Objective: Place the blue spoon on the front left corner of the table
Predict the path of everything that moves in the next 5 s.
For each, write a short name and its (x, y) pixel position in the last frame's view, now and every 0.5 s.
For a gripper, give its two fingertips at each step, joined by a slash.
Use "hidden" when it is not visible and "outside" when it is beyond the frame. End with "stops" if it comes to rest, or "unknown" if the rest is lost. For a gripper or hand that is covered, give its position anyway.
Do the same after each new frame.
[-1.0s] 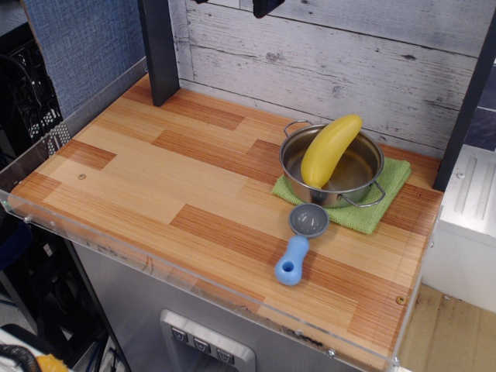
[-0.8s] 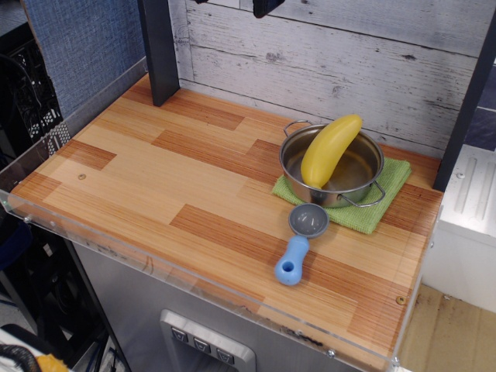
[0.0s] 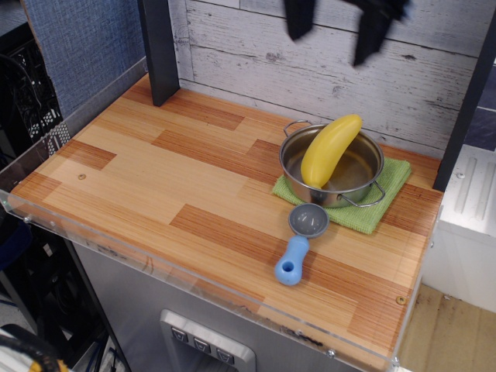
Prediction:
blue-handled spoon: (300, 243) (300, 243) (300, 243) (300, 243) (300, 243) (300, 243) (300, 243) (296, 235) (275, 181) (192, 84) (115, 92)
black robot gripper: (295, 39)/(357, 65) (268, 119)/(335, 148) (222, 188)/(299, 212) (253, 206)/(318, 234) (232, 240)/(290, 274) (238, 263)/(294, 296) (260, 257)/(318, 282) (265, 256)/(306, 273) (248, 205)/(280, 216) (162, 106)/(191, 117) (84, 112)/(107, 122)

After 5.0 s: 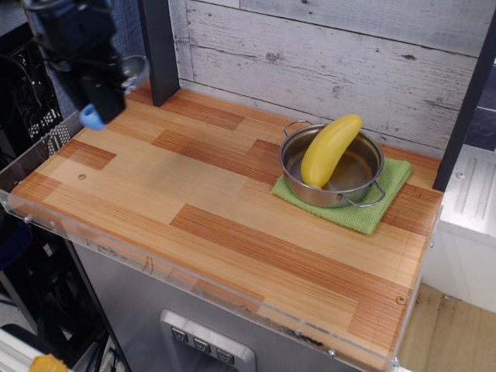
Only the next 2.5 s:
blue-handled spoon: (115, 92) (78, 143) (82, 174) (93, 169) (87, 167) (78, 166)
black robot gripper: (84, 112)/(107, 122) (48, 161)/(69, 172) (53, 188)/(75, 198) (58, 167)/(93, 179) (62, 127)/(101, 141) (66, 91)/(105, 108)

